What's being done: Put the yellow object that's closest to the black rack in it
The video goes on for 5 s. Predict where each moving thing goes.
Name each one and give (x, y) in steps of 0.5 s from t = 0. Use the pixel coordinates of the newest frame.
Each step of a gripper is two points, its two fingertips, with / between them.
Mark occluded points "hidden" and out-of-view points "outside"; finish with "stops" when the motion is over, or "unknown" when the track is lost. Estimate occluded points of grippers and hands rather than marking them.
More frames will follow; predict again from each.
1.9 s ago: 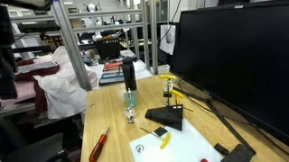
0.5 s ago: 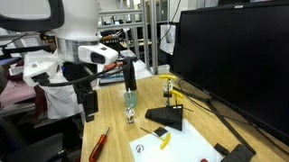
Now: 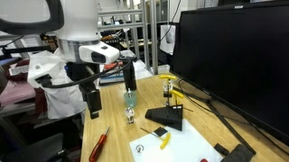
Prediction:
black robot gripper: (95, 117)/(97, 108) (126, 119)/(125, 108) (139, 123)/(135, 112) (145, 122)/(140, 112) (155, 128)/(149, 118) (167, 138)/(158, 128) (174, 142)/(160, 135) (175, 145)/(160, 137) (173, 145)/(160, 138) (170, 143)/(160, 138) (167, 141)/(161, 137)

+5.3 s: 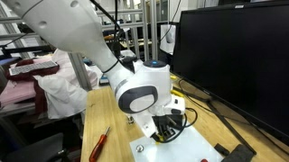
small yellow T-handle hex key: (158, 136) (157, 138) (158, 139) (158, 122) (159, 109) (155, 101) (154, 100) (158, 90) (158, 90) (158, 90) (160, 94)
black robot gripper: (165, 139)/(161, 137) (165, 141)/(162, 138) (166, 143)/(163, 139) (166, 122)/(163, 120) (167, 105)/(164, 103) (162, 97)/(159, 95) (161, 95)/(158, 93) (163, 82)/(160, 84) (163, 82)/(160, 84) (162, 81)/(159, 85) (164, 85)/(161, 88)

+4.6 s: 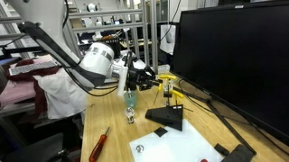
small yellow T-handle hex key: (158, 90) (160, 95) (160, 97) (160, 98) (160, 98) stops
black robot gripper: (162, 81)/(159, 85) (164, 86)/(161, 89) (164, 89)/(161, 92) (165, 89)/(161, 92) (165, 89)/(162, 92) (164, 90)/(161, 93) (164, 90)/(161, 93) (165, 91)/(162, 94) (165, 91)/(162, 94) (165, 91)/(162, 95) (165, 91)/(161, 97)

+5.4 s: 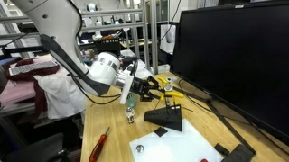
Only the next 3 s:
black robot gripper: (165, 91)/(160, 99) (164, 92)/(158, 104) (164, 92)/(156, 106) (164, 91)/(155, 105) (163, 89)/(154, 102) (156, 73)/(149, 88) (150, 62)/(143, 78)

